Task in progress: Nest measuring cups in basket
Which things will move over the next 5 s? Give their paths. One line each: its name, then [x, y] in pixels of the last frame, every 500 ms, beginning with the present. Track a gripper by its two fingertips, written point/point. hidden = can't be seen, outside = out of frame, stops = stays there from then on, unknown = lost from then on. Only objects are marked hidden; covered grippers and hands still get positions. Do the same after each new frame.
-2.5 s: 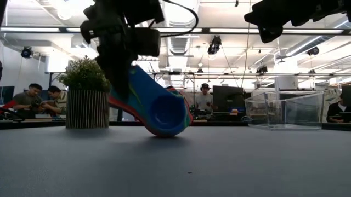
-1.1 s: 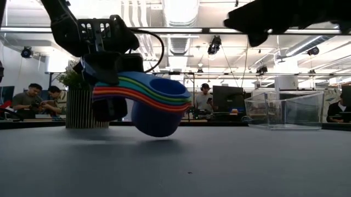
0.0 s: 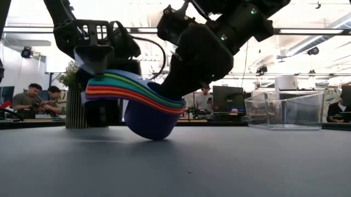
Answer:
stack of nested multicoloured measuring cups: [144, 103] [146, 103] [143, 108] [140, 112] [140, 113] [139, 114] [139, 114] [139, 114] [140, 114] [141, 114] [144, 114]
robot's left gripper: [101, 97]/[99, 77] [84, 115]/[84, 88] [107, 84]/[105, 71] [115, 61]/[111, 48] [106, 89]/[99, 80] [108, 100]/[102, 88] [119, 110]/[112, 99] [104, 119]/[101, 107] [101, 119]/[103, 109] [102, 118]/[106, 111] [106, 116]/[106, 113]
robot's right gripper: [154, 106]/[154, 106] [158, 105]/[158, 105] [157, 104]/[157, 104] [156, 69]/[156, 69] [204, 22]/[204, 22] [222, 16]/[222, 16] [220, 17]/[220, 17] stops

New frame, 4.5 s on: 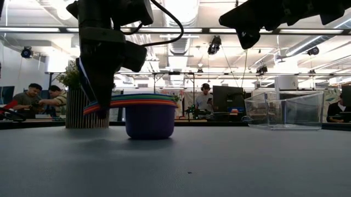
stack of nested multicoloured measuring cups: [141, 114] [144, 114] [152, 115] [155, 115] stops
robot's left gripper: [102, 118]/[106, 111] [106, 116]/[106, 113] [114, 116]/[113, 114] [122, 115]/[118, 114] [122, 113]/[115, 109] [115, 70]/[108, 60] [144, 40]/[142, 25] [144, 43]/[141, 24] [153, 32]/[148, 10] [149, 32]/[143, 10] [138, 38]/[130, 18]
robot's right gripper: [221, 18]/[221, 18] [221, 18]/[221, 19] [221, 19]/[221, 19] [221, 19]/[221, 19] [221, 20]/[221, 20] [225, 19]/[225, 19] [291, 39]/[291, 39] outside outside outside outside

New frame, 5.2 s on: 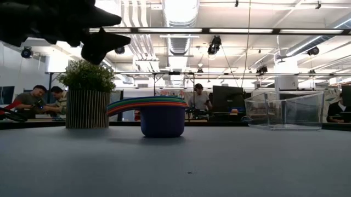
small yellow measuring cup: hidden hidden [201, 19] [181, 30] [161, 60] [159, 90] [155, 97] [154, 100] stops
robot's left gripper: [131, 41]/[122, 23] [119, 35]/[110, 15] [117, 13]/outside [110, 12]/outside [109, 7]/outside [109, 11]/outside [108, 14]/outside [109, 19]/outside [112, 30]/[101, 10] [120, 41]/[114, 24] [127, 64]/[123, 60]
robot's right gripper: outside outside [224, 37]/[224, 37] [184, 36]/[184, 36] [173, 54]/[173, 54] [167, 90]/[167, 90] [164, 92]/[163, 92] [170, 80]/[168, 81] [189, 23]/[187, 25] outside outside

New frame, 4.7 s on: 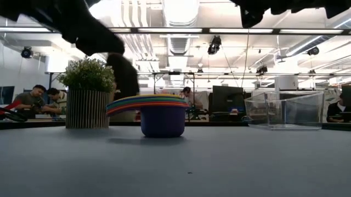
stack of nested multicoloured measuring cups: [155, 115] [155, 115] [155, 115] [163, 113] [177, 113] [190, 115] [195, 114] stops
small yellow measuring cup: [154, 100] [154, 100] [154, 100] [161, 97] [174, 97] [186, 99] [191, 97] stops
robot's left gripper: [124, 49]/[119, 38] [132, 79]/[127, 74] [136, 104]/[129, 100] [133, 115]/[134, 112] [165, 101]/[170, 96] [166, 111]/[171, 108] [174, 103]/[180, 95] [171, 103]/[177, 91] [164, 62]/[169, 50] [151, 47]/[152, 28] [133, 48]/[130, 28]
robot's right gripper: outside outside outside outside outside outside outside outside [236, 2]/[233, 4] [216, 22]/[212, 24] [190, 57]/[175, 53]

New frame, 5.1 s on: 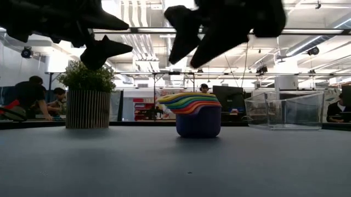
stack of nested multicoloured measuring cups: [195, 115] [195, 115] [195, 115] [208, 114] [214, 113] [213, 114] [213, 114] [213, 114] [213, 114] [213, 114] [211, 108]
small yellow measuring cup: [190, 99] [190, 99] [190, 99] [213, 101] [225, 102] [225, 102] [225, 102] [225, 102] [225, 102] [225, 102] [223, 96]
robot's left gripper: [132, 48]/[129, 29] [132, 52]/[129, 33] [133, 52]/[129, 34] [132, 51]/[129, 32] [132, 51]/[129, 32] [132, 52]/[128, 33] [132, 52]/[128, 33] [131, 55]/[128, 36] stops
robot's right gripper: [190, 69]/[174, 64] [192, 94]/[174, 88] [158, 76]/[152, 74] [170, 116]/[164, 111] [179, 67]/[173, 69] [214, 55]/[214, 59] [226, 78]/[231, 85] [226, 88]/[234, 97] [224, 112]/[233, 115] [225, 126]/[236, 128] [230, 125]/[233, 126]

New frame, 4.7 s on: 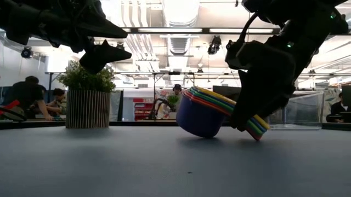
stack of nested multicoloured measuring cups: [213, 114] [210, 104] [213, 93] [243, 77] [272, 61] [271, 93] [273, 113] [273, 117] stops
small yellow measuring cup: [225, 102] [222, 93] [225, 83] [251, 69] [277, 55] [275, 86] [277, 105] [277, 109] stops
robot's left gripper: [131, 56]/[127, 38] [131, 56]/[127, 37] [131, 56]/[127, 38] [131, 56]/[127, 38] [131, 55]/[128, 36] [131, 55]/[128, 36] [131, 56]/[127, 37] [131, 56]/[127, 38] [130, 57]/[127, 38] [131, 57]/[128, 39] [128, 47]/[123, 28]
robot's right gripper: [227, 124]/[234, 126] [230, 125]/[233, 126] [226, 89]/[228, 90] [259, 34]/[263, 36] [280, 54]/[286, 54] [275, 80]/[281, 81] [276, 101]/[283, 102] [273, 105]/[283, 106] [266, 83]/[282, 87] [255, 37]/[263, 45] outside/[255, 4]

